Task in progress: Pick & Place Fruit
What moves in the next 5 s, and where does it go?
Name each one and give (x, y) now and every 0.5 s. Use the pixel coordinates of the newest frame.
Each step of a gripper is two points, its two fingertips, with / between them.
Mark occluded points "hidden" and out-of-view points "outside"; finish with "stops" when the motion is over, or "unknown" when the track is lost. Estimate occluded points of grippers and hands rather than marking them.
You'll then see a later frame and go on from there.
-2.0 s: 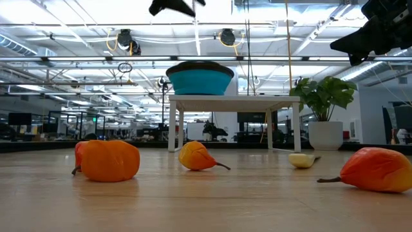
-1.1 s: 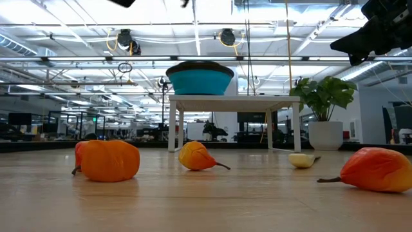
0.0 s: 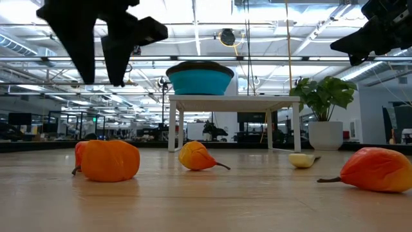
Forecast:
red-yellow pear: (92, 158) (92, 158) (92, 158) (95, 158) hidden (141, 95) (196, 64) hidden hidden hidden hidden
robot's left gripper: (114, 87)/(90, 84) (126, 124)/(70, 128) (118, 155)/(72, 162) (108, 159)/(81, 163) (118, 148)/(102, 152) (142, 98)/(140, 99) (192, 73)/(205, 66) outside outside outside outside

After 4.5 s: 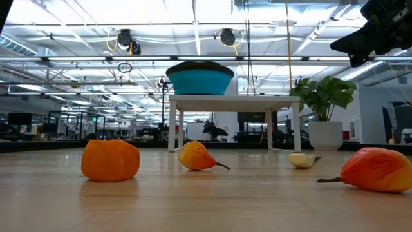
robot's left gripper: outside outside outside (224, 39)/(230, 39) (212, 57)/(220, 56) (214, 54)/(222, 53) outside outside (252, 24)/(253, 22) (200, 76)/(211, 66) (194, 115)/(218, 105)

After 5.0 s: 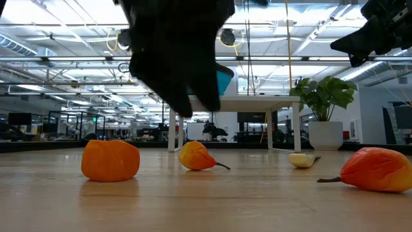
red-yellow pear: (198, 156) (198, 156) (197, 156) (198, 158) (208, 137) (241, 74) (282, 0) hidden hidden hidden hidden
robot's left gripper: (194, 115)/(218, 105) (198, 143)/(219, 147) (196, 154)/(208, 161) (198, 166)/(206, 170) (207, 164)/(216, 164) (240, 83)/(249, 76) outside outside outside outside outside

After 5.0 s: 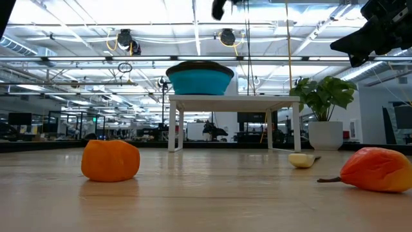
robot's left gripper: outside (208, 23)/(214, 21) (184, 60)/(190, 59) (182, 69)/(188, 67) (179, 70)/(186, 69) (176, 61)/(188, 58) (188, 24)/(197, 16) outside (184, 38)/(185, 37) (154, 46)/(154, 44) (125, 50)/(124, 48)
robot's right gripper: (331, 47)/(331, 47) (331, 47)/(331, 47) (331, 47)/(331, 47) (331, 47)/(331, 47) (331, 47)/(331, 47) (331, 46)/(331, 47) (348, 22)/(347, 22) outside (318, 0)/(318, 0) outside outside

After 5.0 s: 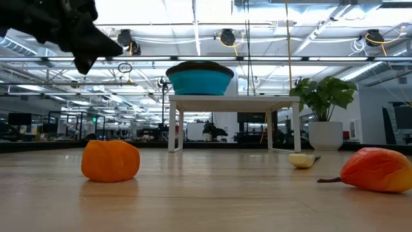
red-yellow pear: (376, 170) (376, 170) (376, 170) (376, 170) (376, 170) (375, 170) (369, 169) (355, 156) hidden hidden hidden
robot's left gripper: (125, 50)/(124, 48) (114, 60)/(114, 59) stops
robot's right gripper: outside outside (395, 39)/(355, 63) (389, 86)/(335, 107) (372, 113)/(331, 127) (393, 151)/(349, 158) (395, 170)/(349, 172) (374, 170)/(351, 171) (321, 99)/(307, 107) outside outside

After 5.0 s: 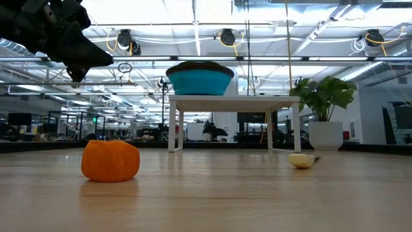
robot's left gripper: (114, 61)/(113, 58) (114, 61)/(113, 58) (114, 61)/(113, 58) (116, 64)/(115, 62) (117, 70)/(116, 68) (118, 72)/(118, 70) (118, 72)/(118, 70) (118, 72)/(118, 70) (116, 70)/(115, 68) (118, 64)/(117, 61) (128, 40)/(128, 37)
robot's right gripper: outside outside outside (207, 1)/(210, 6) (208, 50)/(212, 52) (208, 65)/(211, 66) (209, 66)/(212, 67) (209, 61)/(213, 64) (222, 14)/(222, 14) outside (308, 10)/(308, 10)

